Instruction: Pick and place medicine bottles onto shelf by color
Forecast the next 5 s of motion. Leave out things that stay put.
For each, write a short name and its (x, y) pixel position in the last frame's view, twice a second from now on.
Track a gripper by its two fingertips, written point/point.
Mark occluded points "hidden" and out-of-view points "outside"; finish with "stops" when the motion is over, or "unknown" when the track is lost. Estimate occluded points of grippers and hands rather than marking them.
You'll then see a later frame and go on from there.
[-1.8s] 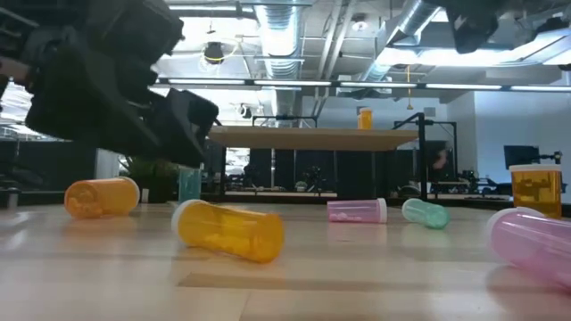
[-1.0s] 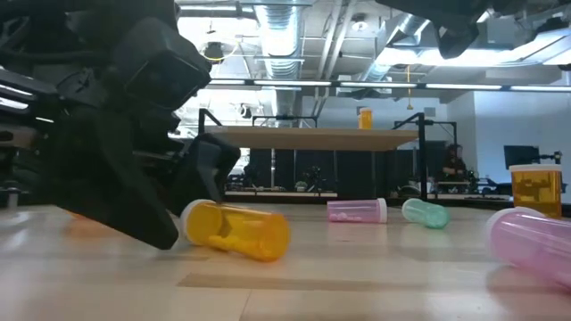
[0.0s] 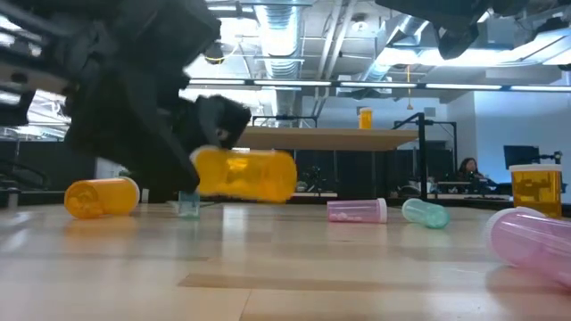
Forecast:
small amber pill bottle: (243, 174) (247, 136) (252, 98) (257, 61) (258, 45) (258, 29) (259, 17) hidden hidden hidden hidden
robot's left gripper: (223, 183)/(197, 182) (235, 101)/(218, 99) (238, 98)/(225, 98) (244, 65)/(232, 64) (246, 64)/(233, 63) (241, 40)/(226, 37) outside outside outside outside outside
robot's right gripper: outside/(376, 1) (344, 5)/(344, 27) (292, 14)/(296, 67) (251, 34)/(254, 90) (251, 37)/(252, 75) (251, 33)/(250, 59) outside/(250, 9) outside outside outside outside

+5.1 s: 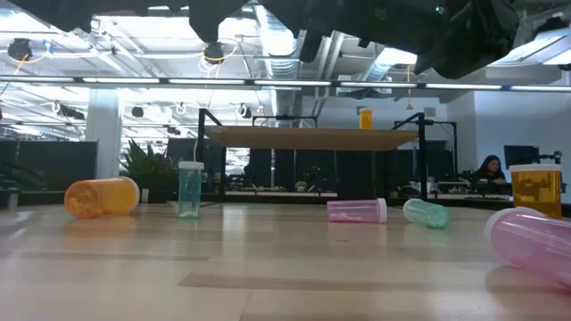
large orange pill bottle: (102, 197) (102, 197) (102, 197) (102, 197) (102, 197) (102, 197) (102, 197) (102, 197) (102, 197) (102, 197) (72, 197)
robot's left gripper: outside outside outside outside outside outside outside (185, 124)/(180, 122) (172, 159)/(161, 158) (179, 191)/(168, 195) (179, 210)/(169, 216)
robot's right gripper: outside outside outside outside outside outside outside (263, 31)/(265, 43) stops

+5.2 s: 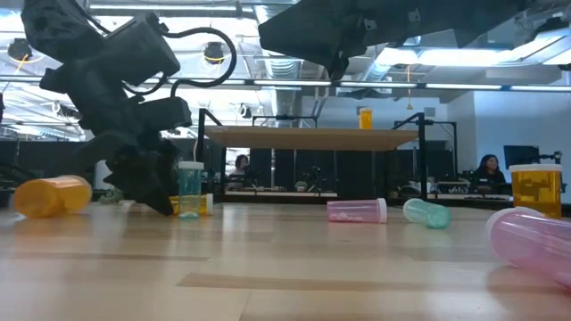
small amber pill bottle: (186, 205) (197, 174) (211, 60) hidden hidden hidden hidden hidden hidden hidden hidden
large orange pill bottle: (53, 196) (18, 195) stops
robot's left gripper: (178, 210)/(170, 215) (188, 176)/(185, 177) (208, 65)/(205, 60) outside outside outside outside outside outside outside outside
robot's right gripper: (262, 34)/(264, 47) (262, 34)/(264, 47) outside outside outside outside outside outside outside outside outside

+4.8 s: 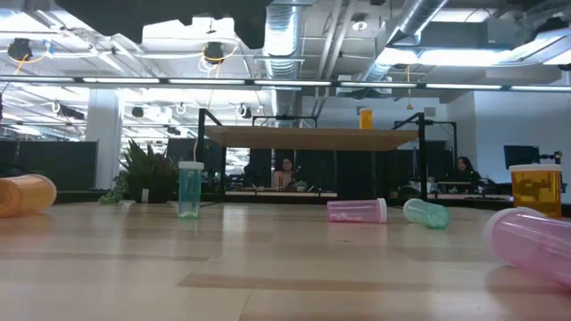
small amber pill bottle: hidden hidden hidden hidden hidden hidden hidden (370, 100) (374, 110) (376, 114) (372, 116)
robot's left gripper: outside outside outside outside outside (281, 17)/outside (262, 7)/outside (249, 5)/outside stops
robot's right gripper: outside outside outside outside outside outside (351, 22)/(358, 31) (365, 87)/(374, 91) (369, 103)/(378, 105) stops

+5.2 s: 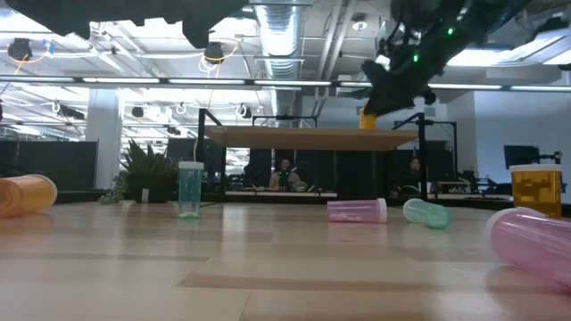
robot's left gripper: outside (249, 1)/outside (249, 1)/outside (249, 3)/outside (249, 6)/outside (248, 4)/outside (260, 20)/outside (287, 93)/(286, 88) (295, 113)/(297, 109) (268, 118)/(265, 114) (222, 138)/(217, 131)
robot's right gripper: (363, 113)/(373, 115) (363, 119)/(373, 121) (368, 117)/(377, 119) (373, 114)/(383, 116) (393, 71)/(400, 79) (412, 27)/(410, 40) (383, 39)/(379, 53) (377, 19)/(376, 27) (356, 23)/(356, 29) outside outside

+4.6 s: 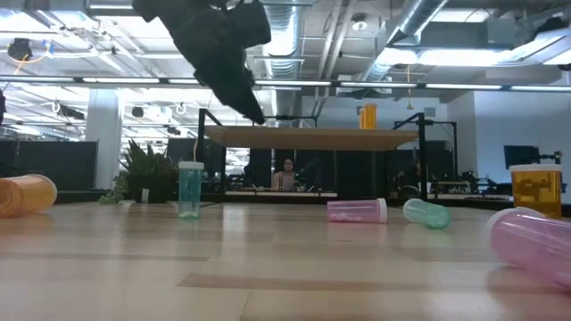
teal pill bottle: (189, 190) (189, 190) (189, 190) (189, 190) (189, 190) (189, 190) (189, 190) (190, 190) (191, 189) (213, 163) (248, 121)
robot's left gripper: (260, 123)/(257, 118) (208, 143)/(201, 136) (201, 143)/(192, 139) (198, 165)/(185, 162) (201, 166)/(188, 163) (201, 168)/(189, 165) (200, 168)/(188, 165) (190, 183)/(177, 182) (196, 181)/(184, 181) (199, 174)/(192, 173) (242, 118)/(237, 115)

